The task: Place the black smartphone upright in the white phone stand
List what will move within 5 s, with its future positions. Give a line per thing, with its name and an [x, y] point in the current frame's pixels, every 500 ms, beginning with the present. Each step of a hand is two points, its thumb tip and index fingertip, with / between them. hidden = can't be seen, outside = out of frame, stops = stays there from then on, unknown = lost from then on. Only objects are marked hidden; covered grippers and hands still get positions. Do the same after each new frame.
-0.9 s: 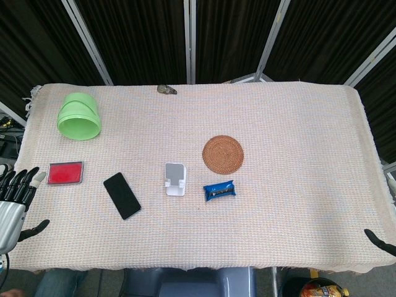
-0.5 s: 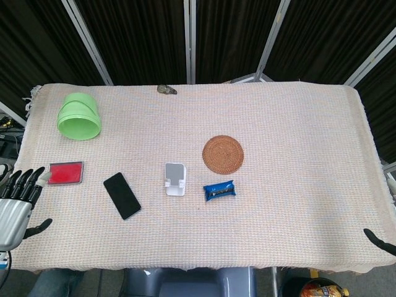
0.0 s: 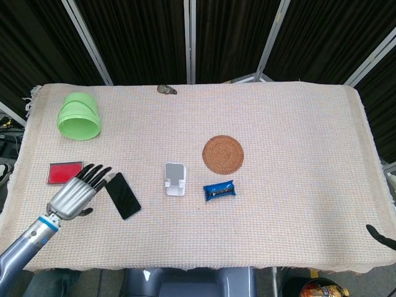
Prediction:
black smartphone: [122, 196] [122, 196] [122, 194] [120, 188] [129, 163] [158, 153] [173, 159] [175, 161] [176, 166] stops
left robot hand: [92, 210]/[115, 174] [107, 210]/[134, 188] [112, 211]/[141, 192] [112, 205]/[136, 189] [121, 180]/[145, 177] [147, 166]/[169, 164] [159, 166]/[179, 161] [162, 168]/[181, 161] [163, 173]/[182, 166] [163, 174]/[185, 167] [161, 171]/[192, 165]
right robot hand: [367, 226]/[390, 176] [374, 224]/[395, 177] [374, 224]/[395, 177] [374, 225]/[395, 178] [375, 226]/[395, 179] [379, 227]/[395, 180] [382, 228]/[395, 181] stops

